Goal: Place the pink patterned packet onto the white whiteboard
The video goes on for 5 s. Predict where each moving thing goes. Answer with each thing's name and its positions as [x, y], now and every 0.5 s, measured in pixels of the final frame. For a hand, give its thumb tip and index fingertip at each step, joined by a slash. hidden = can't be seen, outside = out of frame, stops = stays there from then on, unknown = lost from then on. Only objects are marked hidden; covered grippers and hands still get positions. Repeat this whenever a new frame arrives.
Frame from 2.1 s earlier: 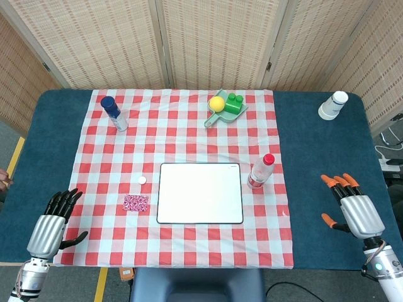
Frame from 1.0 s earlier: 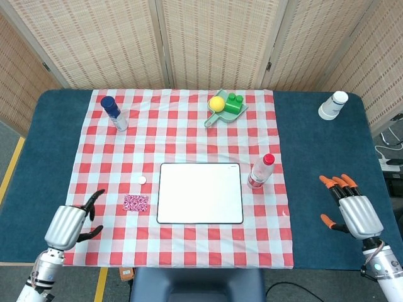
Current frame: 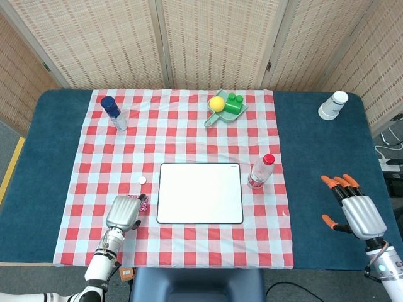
pink patterned packet: [135, 203] [135, 203] [135, 203] [135, 203] [137, 204] [151, 200] [173, 194] [187, 188] stops
left robot hand: [140, 221]/[145, 196] [137, 216]/[142, 192] [135, 215]/[140, 191] [133, 213]/[139, 190] [134, 211]/[139, 190] [149, 206]/[153, 186] [172, 198]/[177, 179] [186, 193]/[192, 174] [183, 193]/[190, 170] [161, 187]/[167, 166] [149, 187]/[154, 168]
right robot hand: [323, 215]/[322, 176] [324, 215]/[323, 176] [324, 214]/[324, 175] [324, 213]/[324, 174] [325, 213]/[325, 174] [325, 213]/[325, 174] [326, 212]/[327, 173] [329, 211]/[330, 171] [329, 211]/[330, 171] [326, 211]/[326, 172] [323, 212]/[322, 173]

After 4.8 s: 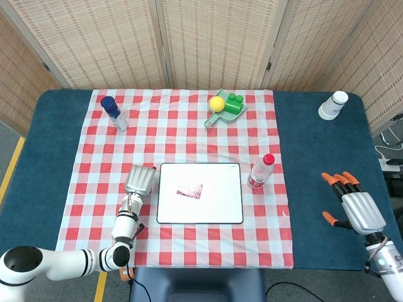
left robot hand: [150, 188]/[155, 169] [148, 185]/[152, 167] [145, 184]/[149, 166] [144, 184]/[148, 167] [144, 184]/[147, 168] [150, 183]/[153, 168] [166, 183]/[170, 168] [189, 191]/[193, 177] [196, 192]/[200, 177] [195, 190]/[199, 173] [176, 183]/[179, 164]

